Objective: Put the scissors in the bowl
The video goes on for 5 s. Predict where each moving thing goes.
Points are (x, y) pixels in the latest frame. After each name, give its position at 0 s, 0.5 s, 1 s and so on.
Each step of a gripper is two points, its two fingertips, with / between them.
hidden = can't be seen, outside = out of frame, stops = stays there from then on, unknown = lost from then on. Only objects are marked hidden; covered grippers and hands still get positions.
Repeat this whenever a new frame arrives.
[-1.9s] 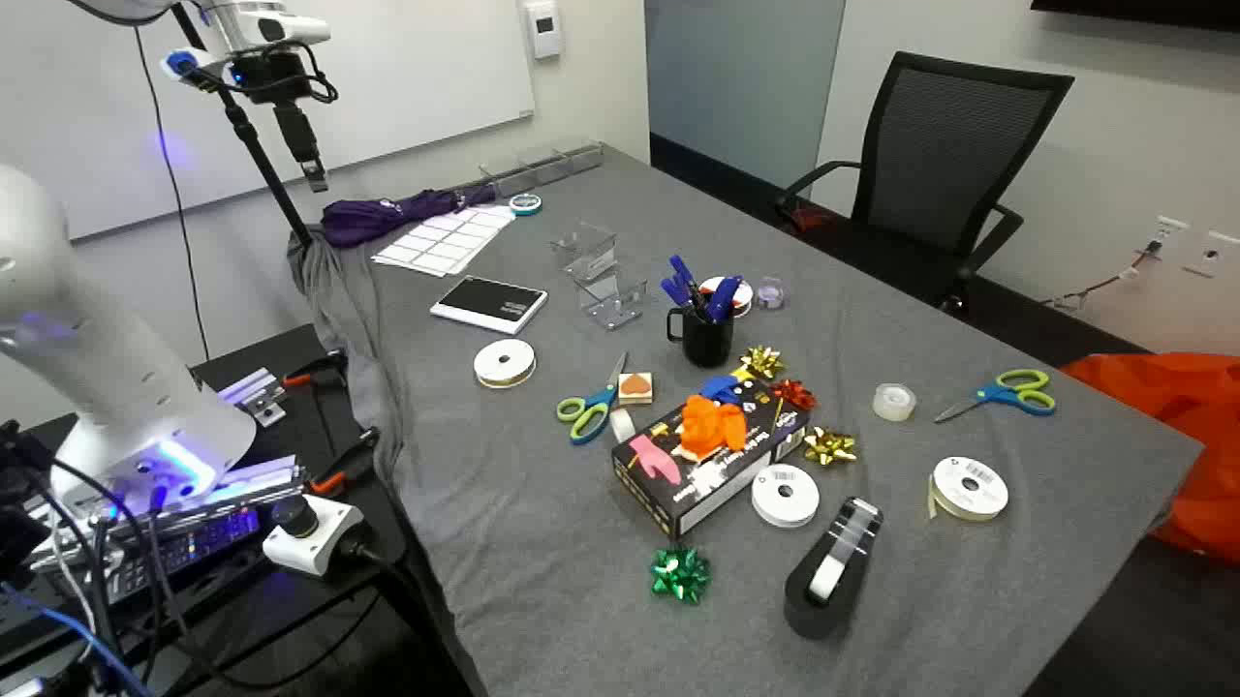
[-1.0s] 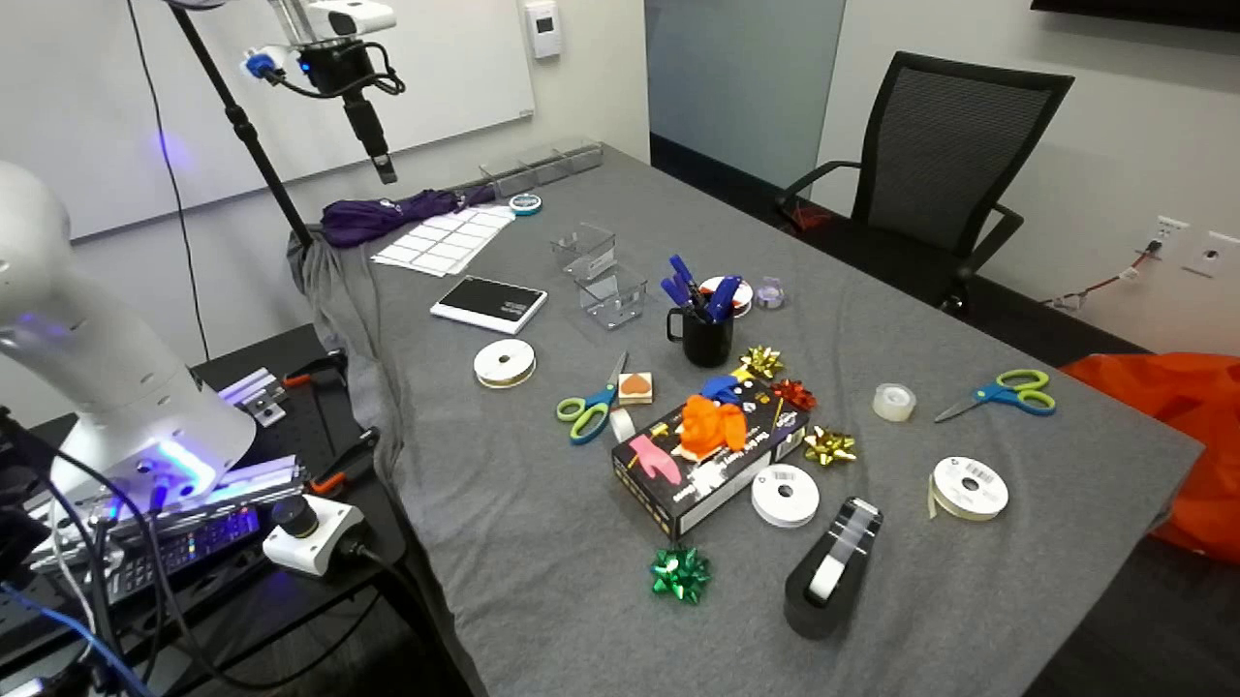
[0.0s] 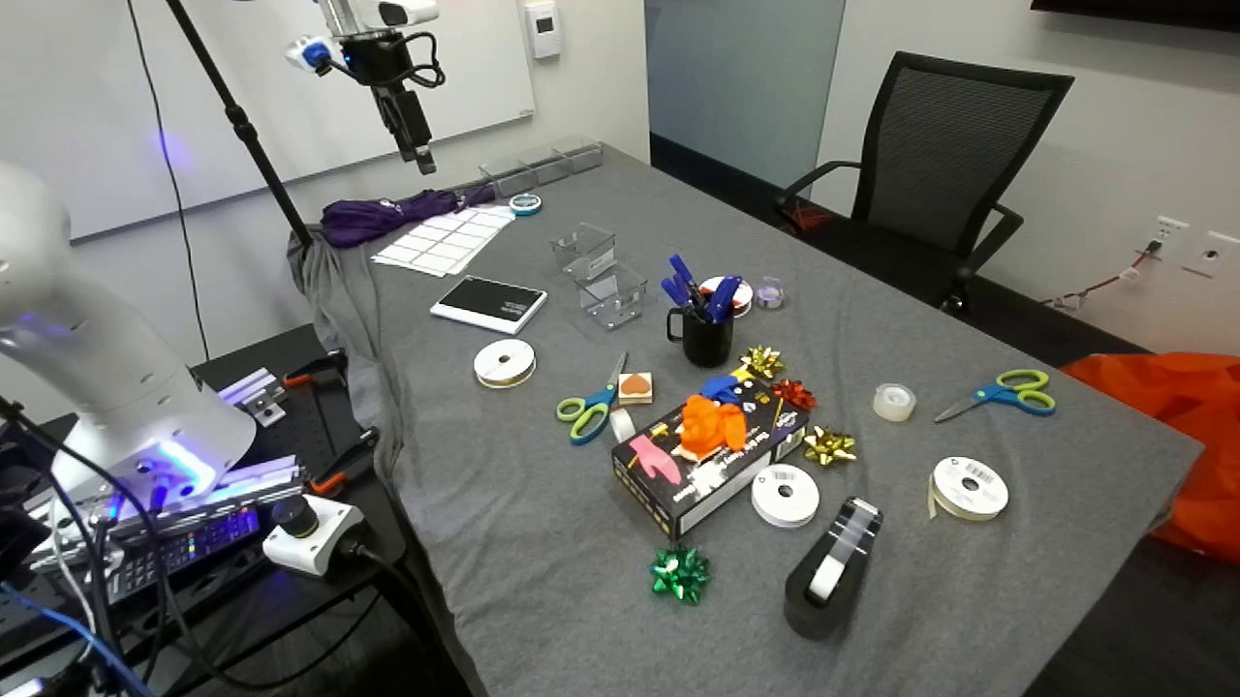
gripper: (431, 169)/(412, 158) (478, 197)/(454, 177) (543, 234)/(508, 216) (564, 238)/(524, 224) (568, 243)/(528, 229) (595, 297)/(555, 279) (598, 338)/(560, 316) (604, 374)/(565, 350) (621, 385)/(579, 363) (622, 402)/(581, 379) (629, 407)/(588, 385)

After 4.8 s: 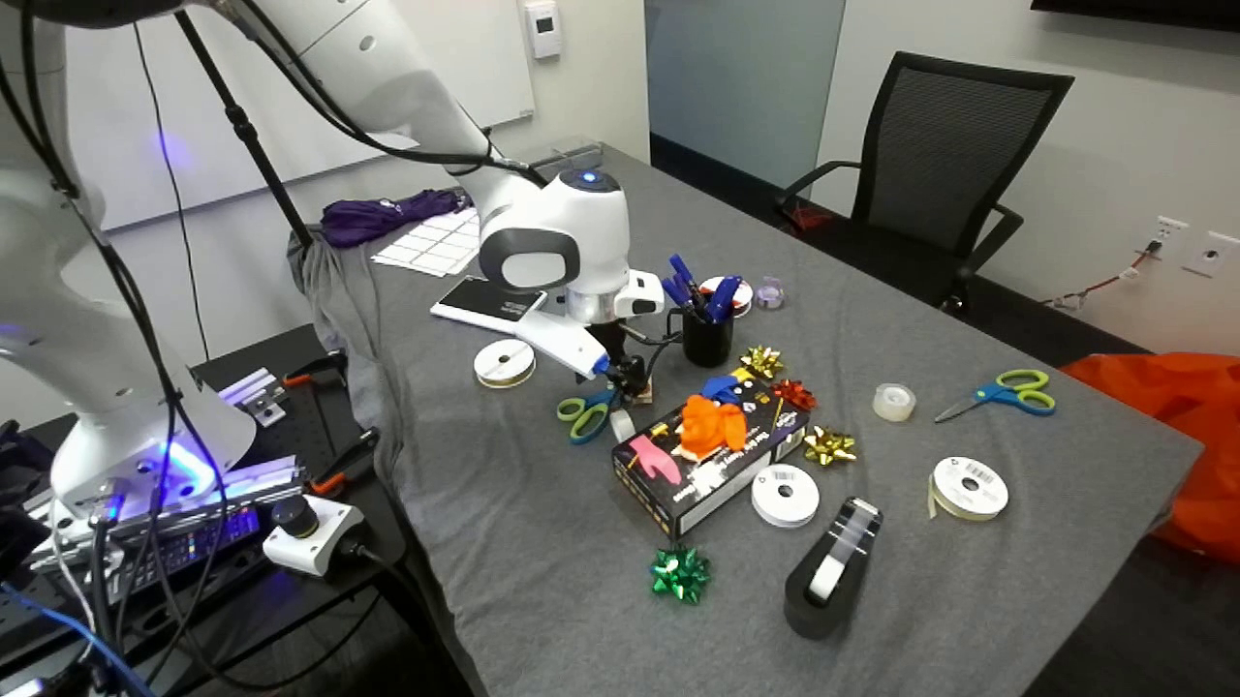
green and blue scissors: (591, 403) (593, 403) (595, 404) (592, 401) (579, 389) (571, 371) (567, 340) (563, 296) (560, 269) (560, 252) (570, 230)
gripper: (625, 406)/(584, 383) (628, 409)/(598, 394) (625, 404)/(611, 397) (620, 400)/(606, 393) (602, 387)/(588, 380) (594, 371)/(580, 364) (589, 340)/(576, 332) (583, 293)/(570, 286) (577, 260)/(566, 253) (578, 257)/(566, 250) (572, 206)/(562, 199)

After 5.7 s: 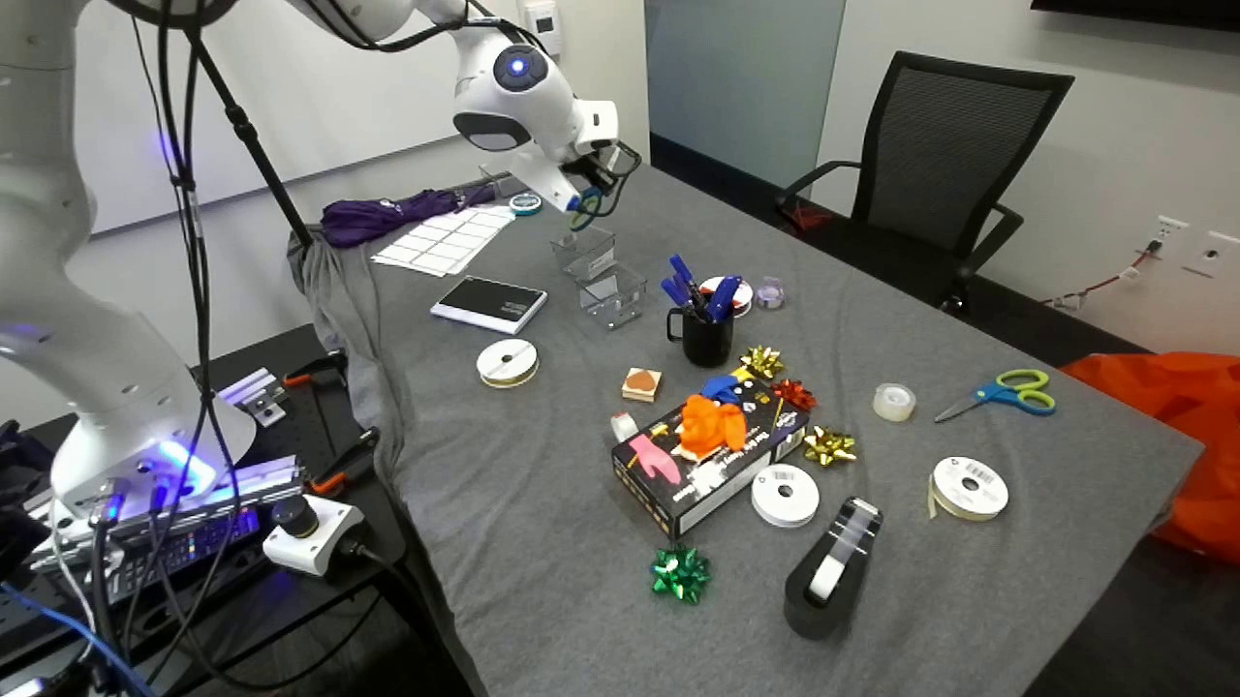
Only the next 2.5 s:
green and blue scissors: (595, 196) (599, 209) (603, 223) (601, 239) stops
gripper: (608, 192)/(597, 185) (615, 200)/(604, 193) (614, 218)/(603, 211) (617, 233)/(590, 217) (615, 231)/(581, 210) (599, 225)/(566, 202)

